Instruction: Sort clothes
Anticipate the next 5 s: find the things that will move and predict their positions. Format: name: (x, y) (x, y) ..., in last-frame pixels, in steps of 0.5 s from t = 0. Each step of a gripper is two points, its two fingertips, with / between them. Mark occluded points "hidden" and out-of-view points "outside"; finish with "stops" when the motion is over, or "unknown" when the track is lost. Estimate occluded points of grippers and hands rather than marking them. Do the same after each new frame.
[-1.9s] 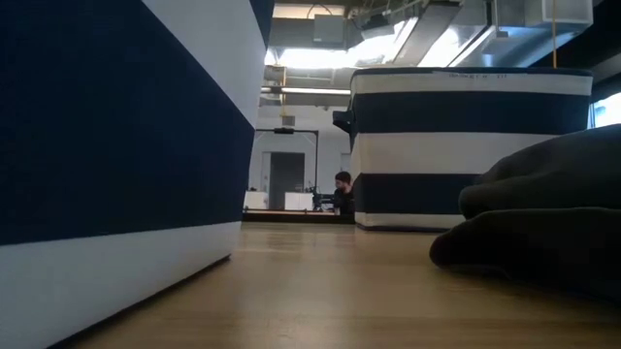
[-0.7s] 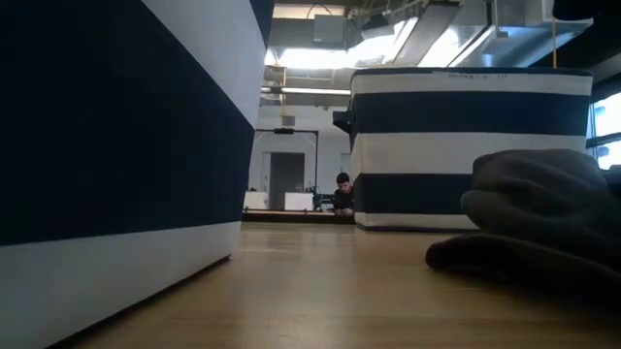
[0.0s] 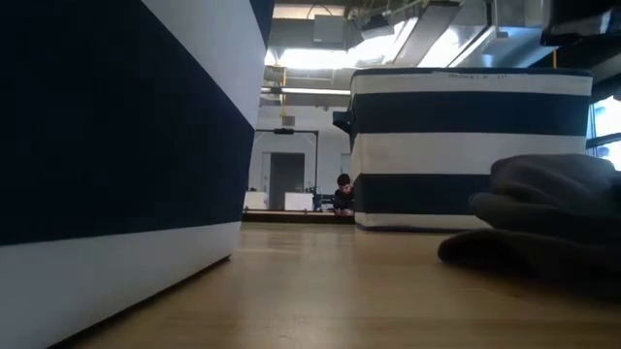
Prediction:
dark gray folded garment: (553, 223) (572, 199) (480, 131) (441, 102) hidden hidden hidden hidden hidden hidden hidden

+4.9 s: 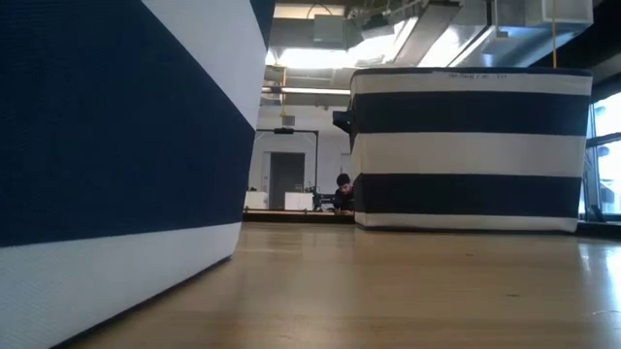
black robot gripper: outside outside outside outside outside (413, 58)/(414, 64) (427, 39)/(427, 46) (476, 100)/(476, 106) (472, 87)/(471, 92) (485, 93)/(485, 99) (487, 93)/(487, 99)

